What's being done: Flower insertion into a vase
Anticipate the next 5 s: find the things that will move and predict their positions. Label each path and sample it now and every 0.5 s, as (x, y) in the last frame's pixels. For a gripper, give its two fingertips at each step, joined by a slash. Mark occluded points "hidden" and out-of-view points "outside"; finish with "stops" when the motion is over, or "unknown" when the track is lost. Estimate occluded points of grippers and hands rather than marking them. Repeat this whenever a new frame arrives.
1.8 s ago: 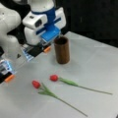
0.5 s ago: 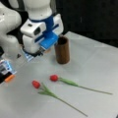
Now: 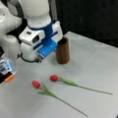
gripper: (41, 61)/(53, 52) (48, 66)/(59, 56) (57, 73)/(66, 63) (63, 78)/(72, 68) (68, 79)/(76, 69) (68, 82)/(76, 72) (71, 86)/(79, 75) (73, 89)/(81, 78) (73, 90)/(81, 79) (72, 90)/(80, 80) (72, 90)/(80, 81)

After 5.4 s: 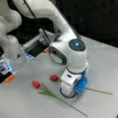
red tulip with green stem: (77, 85) (78, 85) (76, 77) (73, 63) (68, 48) (57, 31) (48, 20) (47, 17) (47, 15) stops
gripper: (74, 88)/(78, 84) (76, 86)/(77, 85) (75, 78)/(76, 77) (72, 65)/(73, 65) (65, 48)/(66, 47) (54, 30)/(55, 30) (48, 21)/(49, 20) (47, 17)/(48, 16) (46, 16)/(47, 15) stops

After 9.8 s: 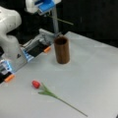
red tulip with green stem: (46, 15) (46, 15) (43, 17) (43, 16) (43, 16) (43, 17) (45, 18) (48, 20) (50, 23) (51, 26) (52, 28)
gripper: (46, 15)/(47, 15) (46, 15)/(47, 15) (42, 16)/(43, 16) (43, 16)/(44, 16) (41, 15)/(42, 15) (39, 15)/(40, 15) (41, 15)/(41, 14) (44, 15)/(45, 15) (47, 19)/(48, 19) (50, 25)/(50, 24) (50, 27)/(51, 26)

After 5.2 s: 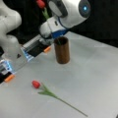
red tulip with green stem: (52, 28) (55, 33) (56, 33) (54, 33) (52, 33) (52, 33) (52, 33) (52, 33) (52, 33) hidden hidden
gripper: (51, 28)/(52, 27) (54, 32)/(55, 32) (55, 33)/(57, 32) (54, 33)/(64, 29) (60, 35)/(71, 30) (70, 42)/(81, 36) (64, 46)/(75, 38) (47, 57)/(60, 47) (39, 75)/(53, 63) (40, 80)/(53, 68) (45, 90)/(57, 78)

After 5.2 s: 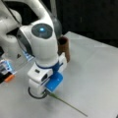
red tulip with green stem: (56, 97) (56, 97) (56, 97) (56, 97) (56, 97) (56, 97) (59, 95) (58, 91) (58, 82) (59, 69) (62, 57)
gripper: (46, 91)/(58, 79) (52, 96)/(62, 85) (54, 100)/(63, 89) (54, 104)/(63, 92) (54, 104)/(63, 92) (58, 101)/(63, 94) (61, 97)/(61, 97) (60, 96)/(61, 95) (58, 83)/(58, 83) (60, 73)/(61, 73) (63, 55)/(63, 55)

